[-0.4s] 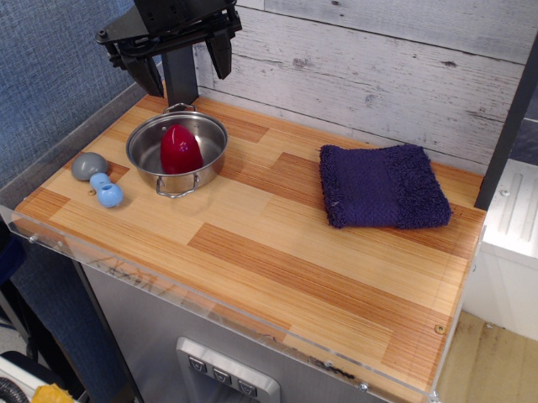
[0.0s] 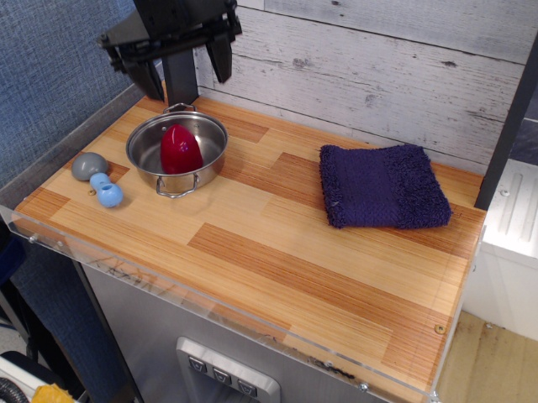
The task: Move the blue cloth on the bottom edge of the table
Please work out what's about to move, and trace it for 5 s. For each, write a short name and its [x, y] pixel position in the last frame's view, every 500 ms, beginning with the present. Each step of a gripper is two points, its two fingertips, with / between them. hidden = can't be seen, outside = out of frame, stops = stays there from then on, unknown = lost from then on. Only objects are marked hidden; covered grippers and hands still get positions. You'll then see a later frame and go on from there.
dark blue cloth: [382, 186] [382, 186] [382, 186] [382, 186] [382, 186] [383, 186] [383, 186] [356, 216] [320, 245] [271, 229] [226, 215]
steel pot: [177, 151] [177, 151] [177, 151] [177, 151] [177, 151] [177, 151] [177, 151] [177, 151] [177, 151] [177, 151] [163, 144]
red egg-shaped toy: [181, 151] [181, 151] [181, 151] [181, 151] [181, 151] [181, 151] [181, 151] [181, 151] [181, 151] [181, 151] [166, 143]
black robot gripper: [159, 100]/[224, 82] [206, 120]/[271, 108] [252, 141]/[319, 134] [299, 161]/[366, 159] [334, 178]/[399, 177] [349, 187]/[412, 187] [350, 189]/[412, 190] [322, 215]/[386, 222] [286, 240]/[351, 251] [238, 228]/[302, 236] [194, 214]/[255, 218]

